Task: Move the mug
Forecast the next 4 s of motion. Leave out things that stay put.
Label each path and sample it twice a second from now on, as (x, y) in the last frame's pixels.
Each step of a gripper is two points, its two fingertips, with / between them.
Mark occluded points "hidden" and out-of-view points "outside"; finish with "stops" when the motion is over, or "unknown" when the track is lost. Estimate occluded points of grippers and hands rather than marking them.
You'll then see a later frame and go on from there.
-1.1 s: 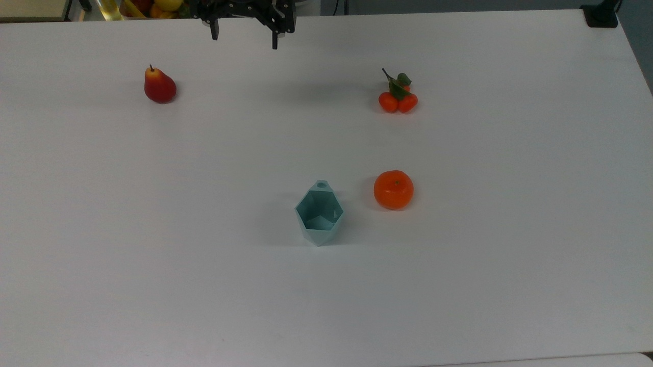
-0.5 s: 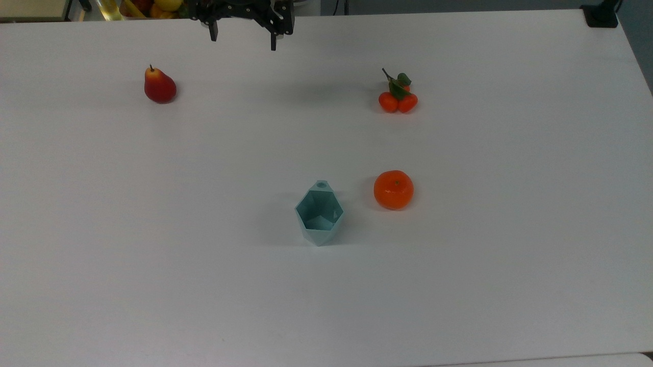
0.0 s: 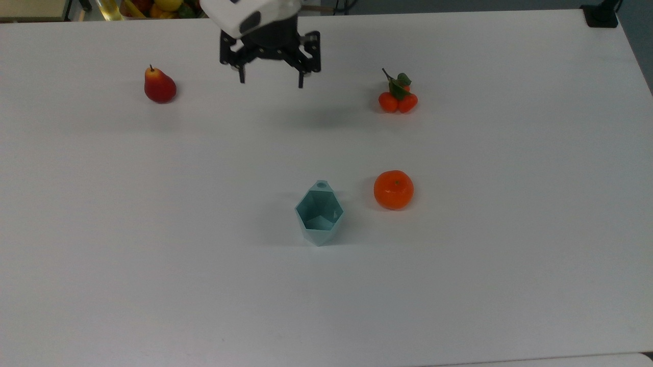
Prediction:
teal hexagonal mug: (319, 214) (319, 214) (319, 214) (320, 214) (311, 213) (271, 180) (255, 129) stops
gripper: (246, 80)/(298, 84) (279, 145)/(329, 145) (303, 182)/(346, 184) (316, 191)/(336, 193) (313, 193)/(325, 194) (273, 155)/(285, 157) (261, 109)/(272, 111) (256, 100)/(280, 106) (249, 60)/(296, 68)

